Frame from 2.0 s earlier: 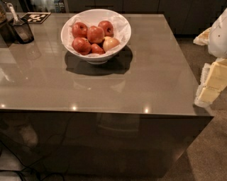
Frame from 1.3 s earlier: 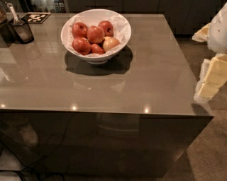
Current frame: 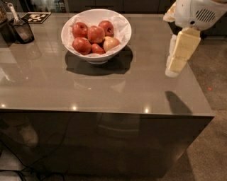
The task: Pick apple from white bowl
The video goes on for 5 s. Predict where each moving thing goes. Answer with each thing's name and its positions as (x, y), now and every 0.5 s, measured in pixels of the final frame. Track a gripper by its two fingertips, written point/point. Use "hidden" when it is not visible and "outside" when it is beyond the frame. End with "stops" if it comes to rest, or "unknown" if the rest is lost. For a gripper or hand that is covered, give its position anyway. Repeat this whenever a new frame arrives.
robot gripper with yellow fingers: (171, 74)/(165, 19) (150, 46)/(144, 5) (141, 31)/(137, 0) (132, 28)/(128, 0) (121, 21)/(118, 0) (113, 19)/(111, 0) (108, 26)/(106, 0) (106, 31)/(105, 0) (104, 36)/(103, 0) (102, 37)/(101, 2) (100, 37)/(100, 3)

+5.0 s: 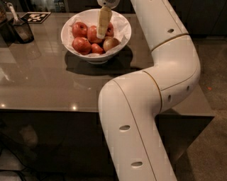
robot gripper with yellow fingers: (100, 37)/(100, 3) (100, 41)/(99, 8) (100, 45)/(99, 12) (99, 47)/(98, 16) (98, 44)/(97, 20) (97, 41)/(97, 23) (97, 41)/(97, 24) (97, 42)/(97, 24) (97, 42)/(97, 23) (99, 50)/(99, 19) (99, 51)/(98, 20)

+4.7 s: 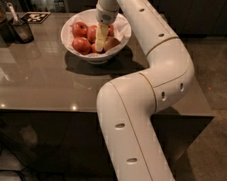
red apple: (96, 34) (96, 34) (96, 35) (96, 35) (95, 36) (93, 36) (92, 37) (91, 33) (91, 28) (92, 24) (94, 16)
robot gripper with yellow fingers: (99, 50)/(99, 19) (98, 52)/(98, 20) (97, 53)/(97, 22) (96, 54)/(96, 25) (96, 55)/(96, 25) (97, 54)/(97, 25) (96, 54)/(96, 25) (93, 47)/(94, 25) (93, 40)/(94, 21) (93, 37)/(95, 18) (95, 30)/(96, 10)

